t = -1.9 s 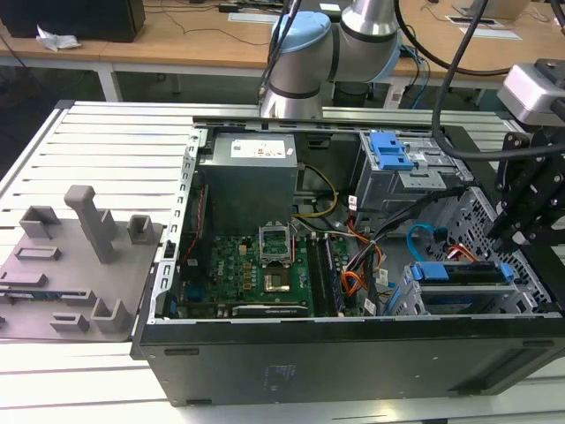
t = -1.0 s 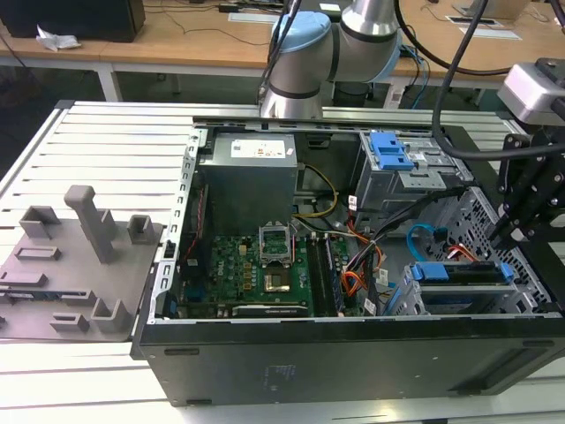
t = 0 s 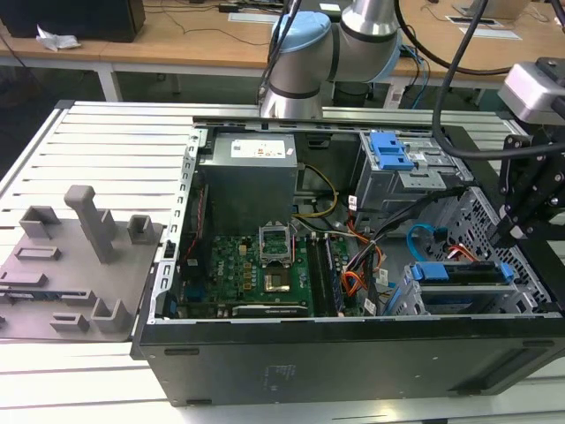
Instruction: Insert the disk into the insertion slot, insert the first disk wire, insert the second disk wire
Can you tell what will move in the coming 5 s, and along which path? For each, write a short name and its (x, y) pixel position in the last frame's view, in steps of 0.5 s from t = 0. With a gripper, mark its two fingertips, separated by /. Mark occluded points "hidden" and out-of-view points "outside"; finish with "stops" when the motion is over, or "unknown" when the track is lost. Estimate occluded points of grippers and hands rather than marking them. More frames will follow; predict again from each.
gripper: (502, 235)/(503, 235) (484, 240)/(485, 240) (482, 240)/(482, 241) (482, 240)/(482, 241) (482, 241)/(482, 241) (477, 232)/(487, 250) (476, 230)/(487, 250) (474, 222)/(485, 241) (470, 211)/(481, 229) (468, 209)/(478, 226) (454, 210)/(464, 227)

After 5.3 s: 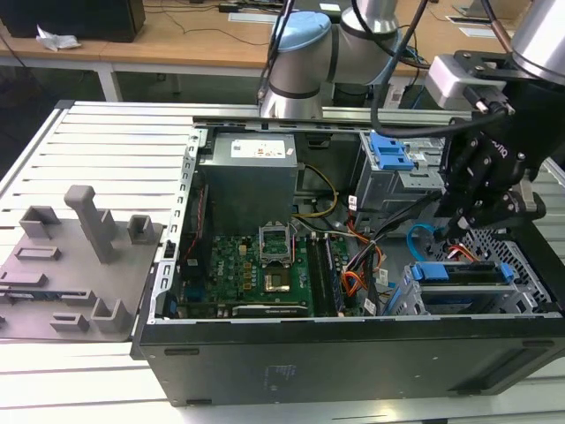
gripper: (445, 212)/(454, 230) (439, 216)/(448, 233) (436, 219)/(448, 237) (437, 225)/(450, 243) (439, 230)/(447, 239) (442, 232)/(445, 236) (444, 237)/(447, 241) (450, 250)/(454, 254) (456, 252)/(459, 256) stops

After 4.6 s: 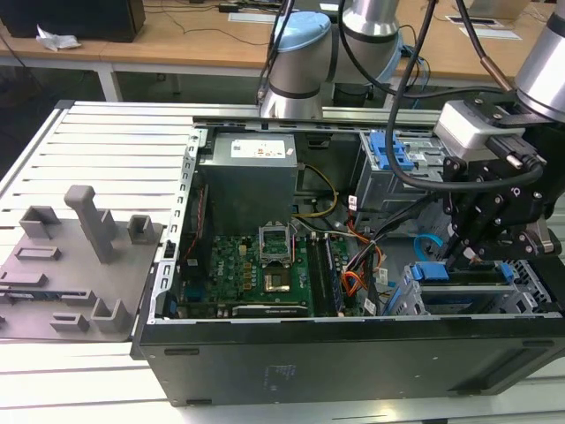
blue SATA cable: (430, 249) (430, 249) (431, 248) (434, 247) (436, 247) (438, 246) stops

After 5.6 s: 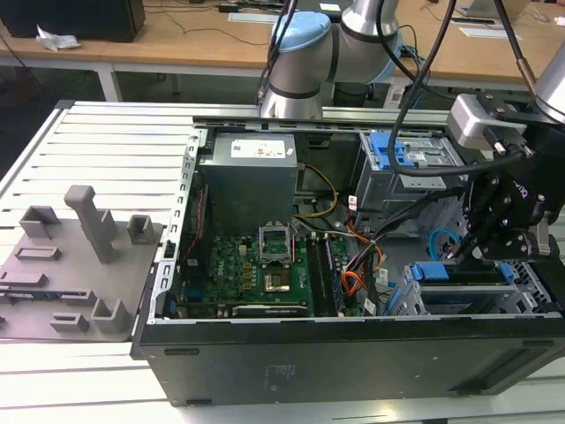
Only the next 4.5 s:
gripper: (469, 252)/(471, 256) (469, 253)/(471, 257) (468, 253)/(470, 258) (467, 256)/(469, 260) (467, 256)/(469, 261) (465, 254)/(470, 263) (471, 246)/(475, 256) (478, 237)/(483, 246) (480, 240)/(481, 241) (475, 240)/(475, 241)

